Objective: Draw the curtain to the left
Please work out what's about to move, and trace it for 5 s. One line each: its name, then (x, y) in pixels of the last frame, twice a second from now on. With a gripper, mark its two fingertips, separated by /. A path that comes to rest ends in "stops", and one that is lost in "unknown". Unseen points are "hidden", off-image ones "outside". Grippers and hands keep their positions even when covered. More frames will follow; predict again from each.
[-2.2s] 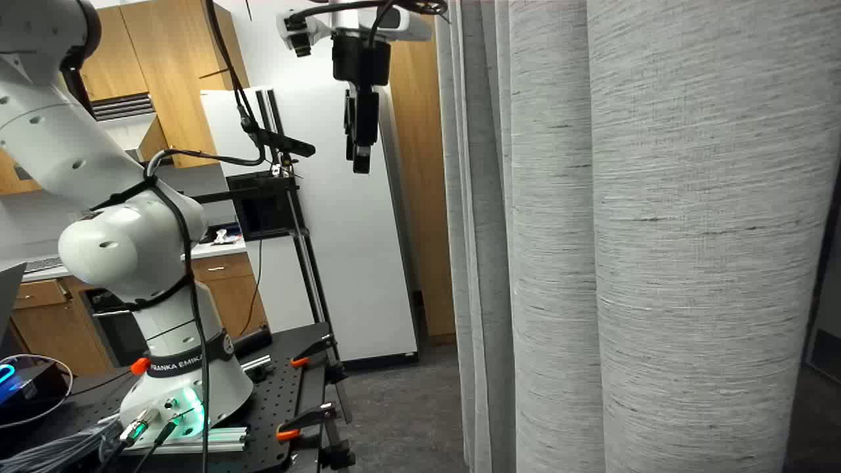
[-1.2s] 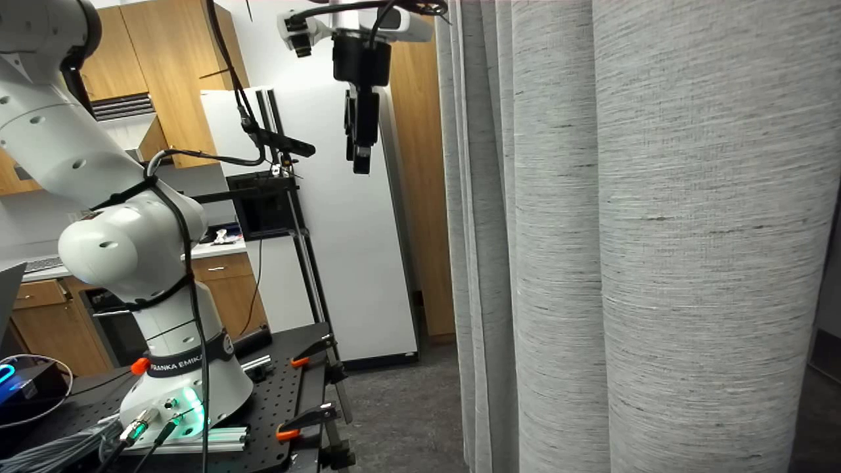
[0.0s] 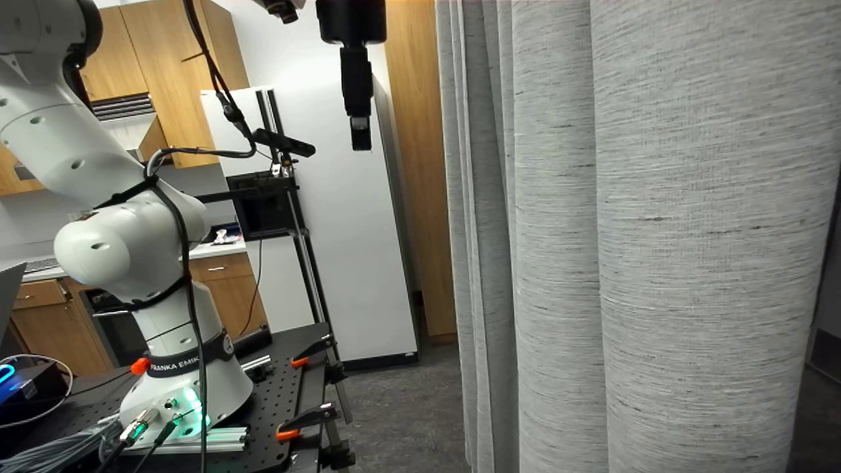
gripper: (361, 151)/(363, 141) (384, 138)/(392, 130) (388, 136)/(397, 129) (394, 112)/(405, 109) (399, 74)/(415, 76) (401, 76)/(417, 78) (413, 72)/(435, 79) (450, 29)/(480, 46) outside outside outside

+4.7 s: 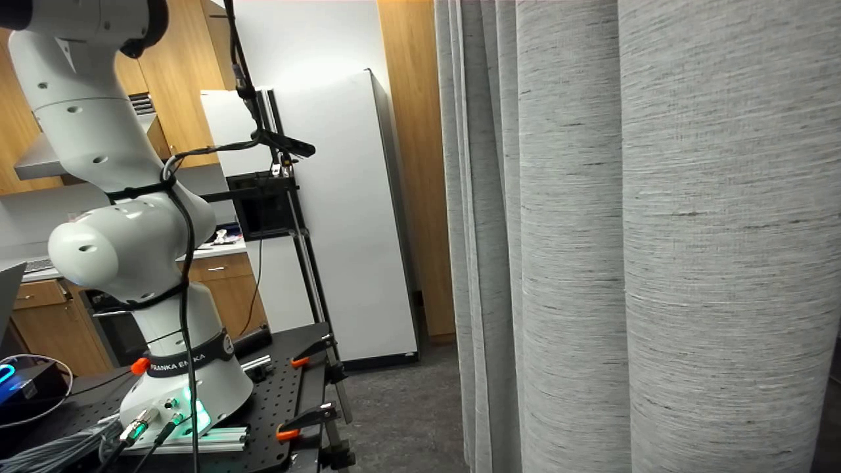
grey curtain: (644, 234) (648, 234) (649, 234) (619, 231) (564, 234) (523, 236) (510, 236) (505, 236) (497, 236) (483, 236) (478, 235)

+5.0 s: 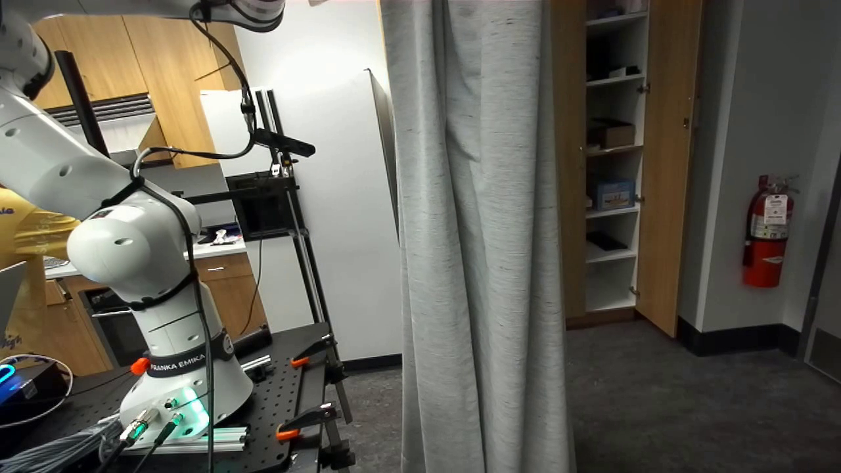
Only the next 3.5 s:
grey curtain: (478, 235) (479, 235) (490, 235) (505, 235) (514, 235) stops
gripper: outside outside outside outside outside (424, 8)/(422, 14) stops

